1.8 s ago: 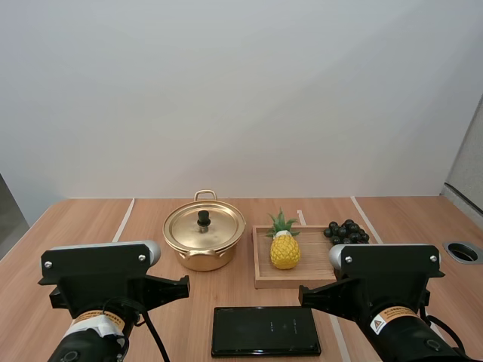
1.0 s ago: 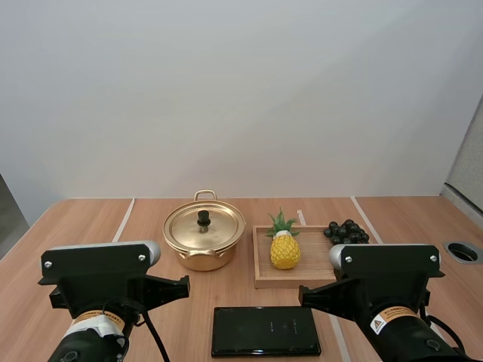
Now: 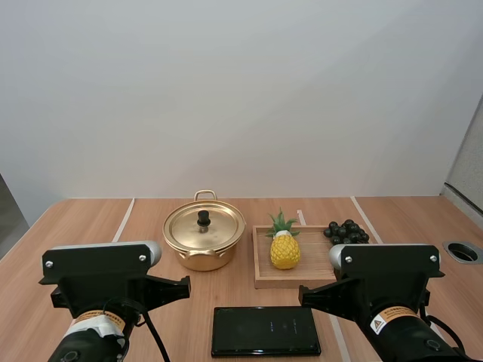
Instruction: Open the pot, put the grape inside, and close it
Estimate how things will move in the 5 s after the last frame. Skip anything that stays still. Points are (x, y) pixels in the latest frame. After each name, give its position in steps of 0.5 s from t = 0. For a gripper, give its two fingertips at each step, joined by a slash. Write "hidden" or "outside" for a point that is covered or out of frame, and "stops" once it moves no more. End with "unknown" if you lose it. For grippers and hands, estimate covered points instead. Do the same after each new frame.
robot's left gripper: (142, 259)/(142, 259) (143, 259)/(143, 259) (143, 259)/(143, 259) (143, 259)/(143, 259) (143, 259)/(143, 259) (143, 259)/(143, 259) (141, 238)/(141, 238) (110, 138)/(110, 138) outside outside (157, 77)/(157, 77)
robot's right gripper: (341, 269)/(341, 269) (341, 269)/(341, 269) (341, 269)/(341, 269) (338, 269)/(338, 269) (333, 270)/(333, 270) (334, 270)/(334, 270) (344, 247)/(344, 247) (376, 112)/(376, 112) outside (405, 58)/(405, 58) (369, 113)/(369, 113)

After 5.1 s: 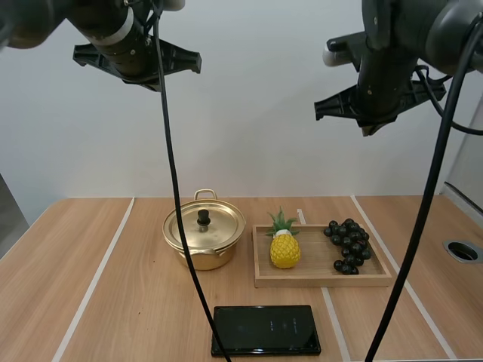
gold pot lid with black knob: (204, 225) (204, 225) (204, 225) (204, 225) (204, 225) (204, 225) (204, 225) (204, 225) (204, 225) (202, 199) (201, 173)
robot's left gripper: (159, 85)/(159, 85) (165, 105)/(165, 105) (129, 104)/(167, 113) (143, 108)/(182, 116) (162, 155)/(197, 162) (180, 184)/(210, 191) (185, 196)/(211, 205) (187, 204)/(212, 213) (194, 210)/(219, 217) (201, 216)/(213, 219) (202, 206)/(212, 208)
robot's right gripper: (367, 128)/(367, 128) (375, 147)/(375, 147) (360, 149)/(402, 139) (353, 151)/(399, 142) stops

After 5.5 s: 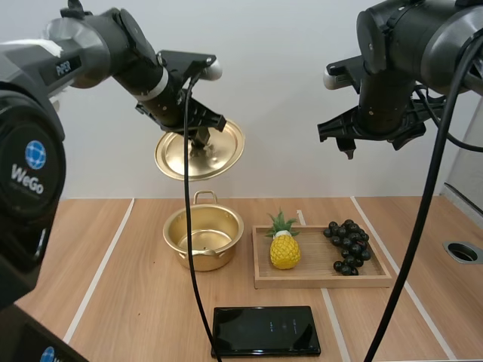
gold pot lid with black knob: (199, 148) (187, 38) hidden hidden hidden hidden hidden hidden hidden hidden hidden
bunch of dark grapes: (349, 245) (349, 245) (349, 245) (349, 245) (349, 245) (349, 245) (349, 245) (349, 245) (347, 245) (359, 202) (372, 149)
robot's left gripper: (196, 136)/(208, 139) (175, 15)/(193, 20) outside outside outside stops
robot's right gripper: (349, 152)/(394, 144) (344, 153)/(388, 146) (343, 155)/(387, 148) (335, 208)/(375, 201) (332, 215)/(370, 207) (348, 217)/(385, 215) (338, 232)/(373, 231) (334, 242)/(368, 240) (342, 242)/(359, 241) (355, 191)/(371, 190) (370, 131)/(388, 129)

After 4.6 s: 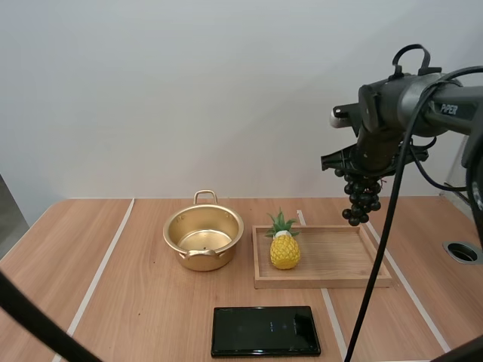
bunch of dark grapes: (361, 191) (374, 139) (372, 87) (298, 88) (244, 104) (220, 143) (211, 169) (202, 194) (203, 217) (211, 226) (208, 233)
robot's right gripper: (358, 179)/(374, 178) (372, 122)/(391, 120) (367, 69)/(386, 65) (265, 74)/(279, 75) (257, 75)/(270, 71) (216, 130)/(226, 123) (203, 162)/(211, 153) (186, 187)/(194, 179) (197, 210)/(205, 203) (209, 223)/(216, 215) (206, 235)/(213, 228)

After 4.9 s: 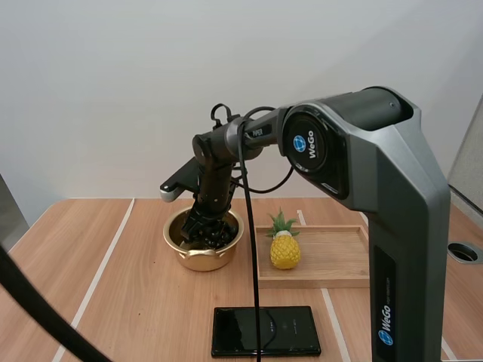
robot's left gripper: outside outside outside outside outside outside outside outside outside outside (150, 17)/(168, 19)
robot's right gripper: (208, 233)/(215, 226) (202, 241)/(210, 234) (206, 236)/(213, 229) (198, 242)/(221, 223) (198, 236)/(221, 217) (184, 169)/(212, 152) (238, 84)/(273, 74) (294, 34)/(337, 28) outside outside outside

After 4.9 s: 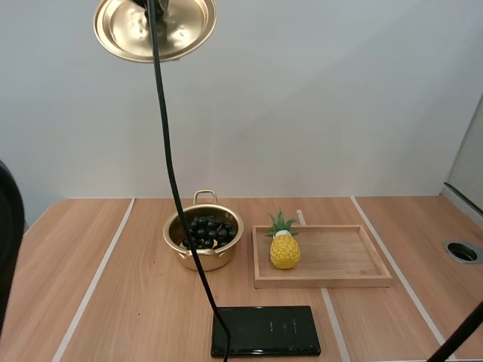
gold pot lid with black knob: (155, 20) (168, 111) (178, 162) (187, 193) (191, 207) (197, 212) (198, 222) (201, 224) stops
robot's left gripper: outside (162, 90)/(177, 93) (172, 151)/(186, 154) (182, 181)/(195, 183) (189, 191)/(201, 194) (196, 200)/(207, 203) (197, 211)/(208, 215) (199, 215)/(209, 219) (203, 213)/(212, 217) (200, 213)/(209, 218) (202, 218)/(212, 223)

